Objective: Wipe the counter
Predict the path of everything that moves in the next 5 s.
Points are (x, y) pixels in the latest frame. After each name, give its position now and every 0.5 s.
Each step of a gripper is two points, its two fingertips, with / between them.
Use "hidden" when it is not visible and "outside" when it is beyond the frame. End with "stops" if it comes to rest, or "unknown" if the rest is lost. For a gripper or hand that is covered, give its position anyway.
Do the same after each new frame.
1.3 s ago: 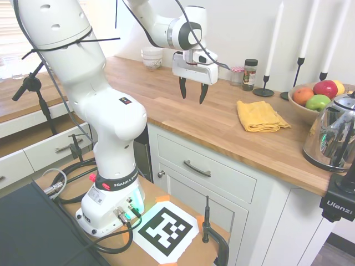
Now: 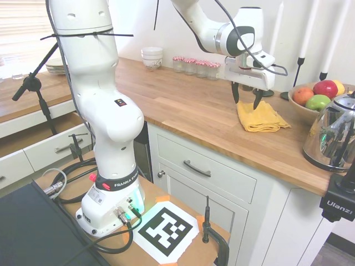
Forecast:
yellow cloth: (260, 117) (260, 117) (260, 118) (261, 118) (262, 118) (262, 118) (260, 116) (229, 104) (201, 97) (182, 95) (200, 97)
gripper: (254, 107)/(238, 101) (267, 110)/(250, 104) (267, 117)/(250, 111) (267, 118)/(251, 111) (264, 117)/(254, 113) (259, 115)/(257, 114) (255, 113)/(254, 112) (227, 101)/(226, 100) (199, 94)/(199, 93) (180, 91)/(180, 91) (199, 93)/(198, 93)

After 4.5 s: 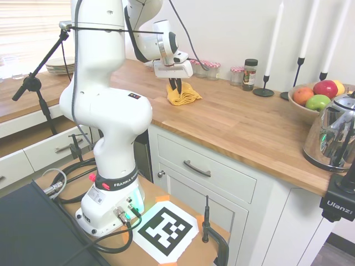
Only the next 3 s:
yellow cloth: (182, 95) (200, 97) (231, 105) (257, 115) (269, 121) (268, 121) (266, 122)
gripper: (180, 91)/(180, 91) (199, 93)/(198, 93) (231, 102)/(230, 102) (256, 113)/(255, 112) (266, 118)/(265, 117) (266, 119)/(261, 116) (267, 122)/(256, 114)

